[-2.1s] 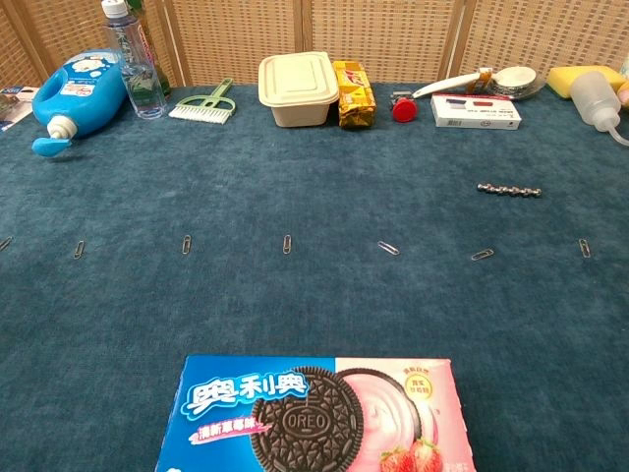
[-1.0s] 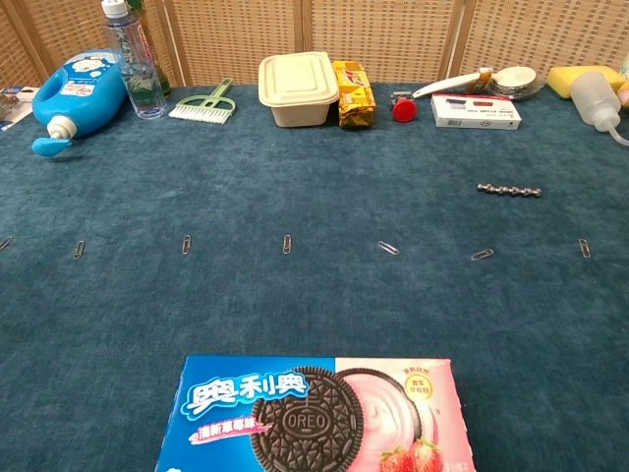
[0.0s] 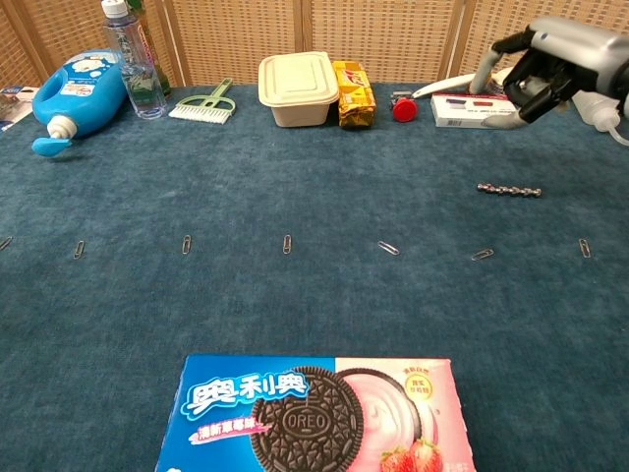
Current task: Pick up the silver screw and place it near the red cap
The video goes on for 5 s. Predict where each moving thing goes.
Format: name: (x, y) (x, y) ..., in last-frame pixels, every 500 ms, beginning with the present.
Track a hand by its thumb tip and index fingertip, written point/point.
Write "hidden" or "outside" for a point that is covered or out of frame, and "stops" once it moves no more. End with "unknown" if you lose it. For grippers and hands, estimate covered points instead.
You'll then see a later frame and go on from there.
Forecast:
silver screw-like metal rod: (509, 190) (509, 190) (509, 190) (509, 190) (509, 190) (509, 190) (511, 190) (513, 191) (510, 175) (493, 159) (455, 153)
five-fingered robot hand: (485, 122)/(474, 91) (486, 159)/(482, 143) (485, 174)/(482, 159) (482, 185)/(478, 170) (487, 195)/(483, 182) (491, 193)/(489, 181) (492, 197)/(491, 184) (491, 197)/(498, 186) (487, 179)/(497, 168) (469, 160)/(484, 149) (431, 150)/(450, 139)

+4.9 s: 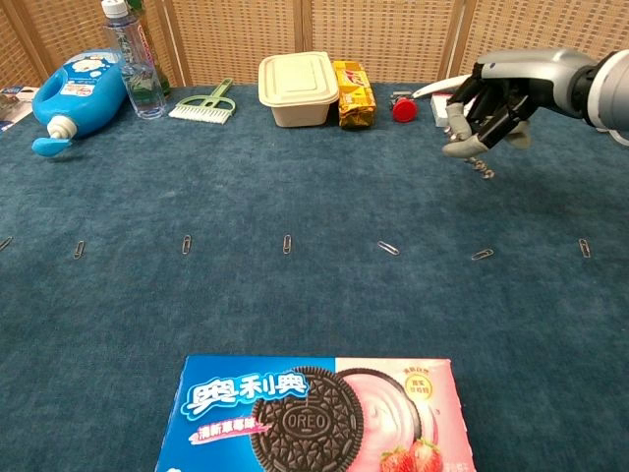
silver screw-like metal rod: (469, 152) (402, 154) (355, 154) (322, 173) (288, 195) (276, 217) (283, 208) (362, 140) (445, 127) (488, 125) (447, 145)
metal paper clip: (287, 244) (287, 244) (287, 244) (287, 244) (287, 244) (293, 247) (305, 231) (378, 164) (461, 149) (504, 146) (468, 155)
five-fingered robot hand: (444, 149)/(463, 139) (378, 150)/(400, 142) (332, 149)/(354, 142) (298, 168)/(318, 160) (264, 193)/(283, 184) (252, 216)/(269, 207) (260, 207)/(276, 199) (338, 136)/(357, 127) (423, 125)/(441, 117) (467, 124)/(484, 117) (470, 115)/(480, 86)

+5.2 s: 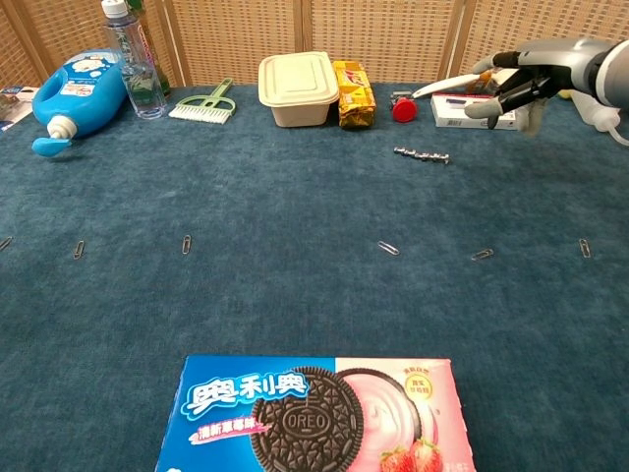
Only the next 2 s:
five-fingered robot hand: (467, 111)/(474, 70) (493, 88)/(503, 38) (553, 97)/(564, 21) outside outside

